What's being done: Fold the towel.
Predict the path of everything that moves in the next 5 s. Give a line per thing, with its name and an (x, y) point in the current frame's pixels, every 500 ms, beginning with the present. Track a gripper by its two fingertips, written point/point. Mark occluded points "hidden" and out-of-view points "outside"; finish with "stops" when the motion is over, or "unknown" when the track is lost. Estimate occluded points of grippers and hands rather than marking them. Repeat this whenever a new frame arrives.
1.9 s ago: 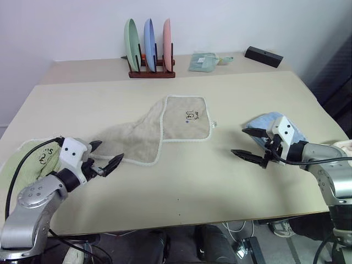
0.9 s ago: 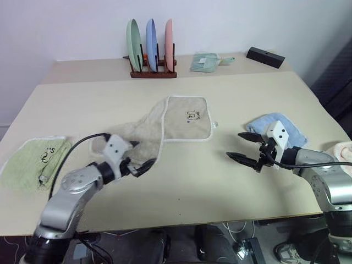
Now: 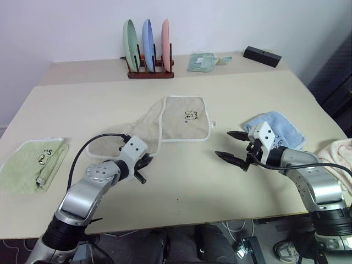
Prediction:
beige towel: (156, 131) (152, 134) (148, 142) (143, 151) (142, 152) (146, 119) (152, 95) (162, 146) (162, 156) (161, 151) (159, 148)
left gripper: (151, 156)/(153, 157) (144, 170)/(146, 172) (128, 176)/(130, 179) (112, 182)/(114, 185) (111, 184)/(113, 186) (76, 104)/(78, 106) (74, 96)/(76, 98) (86, 162)/(88, 165) (84, 164)/(90, 167) (79, 146)/(89, 151) (80, 133)/(99, 142)
right gripper: (227, 133)/(215, 152) (222, 128)/(211, 148) (212, 114)/(205, 134) (202, 100)/(199, 120) (196, 105)/(195, 111) (212, 80)/(212, 82) (226, 72)/(227, 75) (237, 153)/(239, 156) (232, 155)/(233, 162) (223, 134)/(223, 144) (222, 120)/(218, 138)

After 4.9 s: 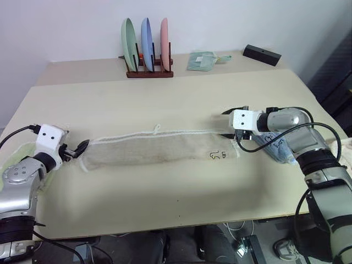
beige towel: (159, 148) (159, 148) (161, 148) (167, 148) (169, 149) (164, 150) (160, 150) stops
left gripper: (69, 131)/(89, 140) (124, 138)/(139, 152) (160, 145)/(171, 163) (156, 145)/(169, 162) (152, 144)/(165, 159) (147, 143)/(161, 157) (143, 145)/(157, 158) (138, 144)/(154, 155) (128, 157)/(146, 164) (119, 157)/(132, 161) (111, 152)/(117, 155)
right gripper: (221, 114)/(219, 134) (224, 144)/(216, 155) (227, 162)/(218, 163) (237, 151)/(232, 152) (229, 138)/(228, 140) (195, 145)/(194, 148) (183, 147)/(175, 160) (188, 135)/(185, 141) (187, 133)/(183, 139) (186, 128)/(178, 140) (184, 121)/(173, 141)

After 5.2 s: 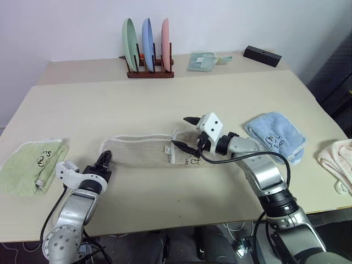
beige towel: (159, 150) (130, 151) (152, 147) (160, 151) (160, 152) (159, 153) (159, 153) (159, 153) (176, 140) (218, 108) (273, 125)
left gripper: (108, 151)/(111, 152) (75, 143)/(78, 145) (162, 139)/(164, 140) (183, 157)/(185, 159) (132, 128)/(141, 131) (153, 147)/(155, 149) (140, 141)/(142, 144) (136, 155)/(138, 157) (145, 151)/(147, 153) (146, 137)/(149, 139) (175, 135)/(177, 136)
right gripper: (183, 118)/(171, 141) (185, 122)/(173, 144) (189, 120)/(176, 141) (203, 115)/(189, 134) (198, 123)/(194, 129) (171, 150)/(169, 152) (185, 136)/(176, 147) (195, 152)/(181, 157) (190, 137)/(187, 139) (230, 104)/(227, 105) (285, 135)/(282, 137)

